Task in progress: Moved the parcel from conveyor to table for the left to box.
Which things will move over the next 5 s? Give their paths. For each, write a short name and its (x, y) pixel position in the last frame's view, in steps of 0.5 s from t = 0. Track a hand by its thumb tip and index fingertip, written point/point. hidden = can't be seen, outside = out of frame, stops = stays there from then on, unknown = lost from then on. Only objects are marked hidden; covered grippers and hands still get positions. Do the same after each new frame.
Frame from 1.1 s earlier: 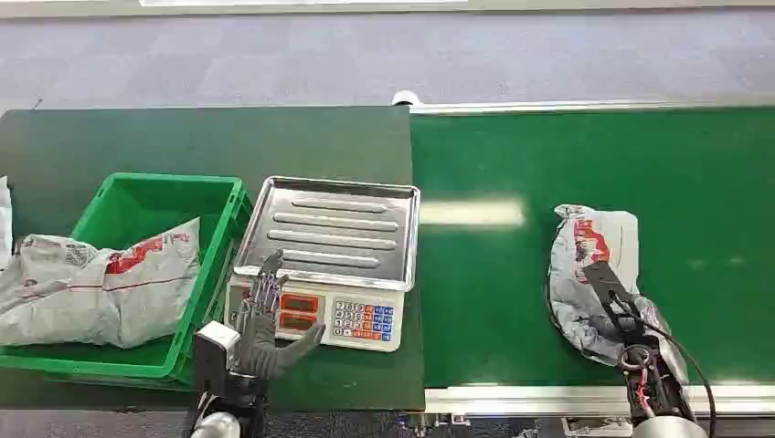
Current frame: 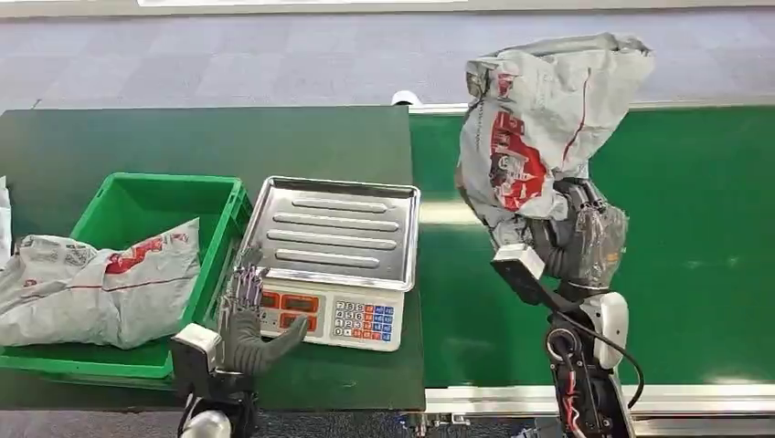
grey plastic parcel with red print: (539, 137) (379, 189) (374, 252) (383, 255) (383, 255) (383, 255) (385, 254) (386, 253) (380, 230) (363, 182) (242, 173)
left robot hand: (304, 321)/(257, 247) (329, 311)/(288, 232) (311, 302)/(266, 226) (297, 306)/(248, 234) (290, 307)/(240, 233) (303, 306)/(260, 229) (356, 297)/(342, 223) (408, 288)/(424, 217) (392, 250)/(396, 209) (357, 177)/(334, 150) (239, 168)/(217, 151)
right robot hand: (524, 214)/(559, 184) (408, 247)/(426, 209) (392, 265)/(409, 197) (414, 268)/(442, 188) (455, 266)/(521, 191) (475, 297)/(563, 229) (446, 296)/(521, 222) (417, 295)/(478, 215) (416, 295)/(477, 219) (417, 302)/(477, 223) (423, 305)/(485, 229)

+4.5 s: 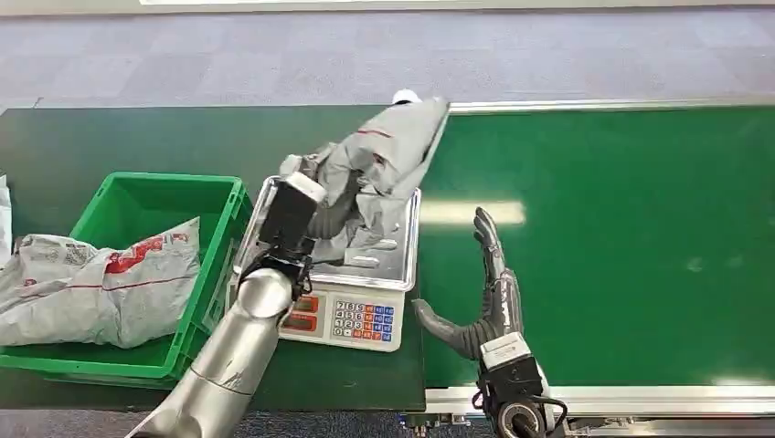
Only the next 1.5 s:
grey plastic parcel with red print: (363, 182) (242, 173) (120, 165) (172, 192)
left robot hand: (357, 177)/(334, 150) (239, 168)/(217, 151) (120, 159)/(99, 152) (117, 235)/(40, 210)
right robot hand: (417, 302)/(477, 223) (423, 305)/(485, 229) (429, 307)/(493, 236) (442, 312)/(505, 249)

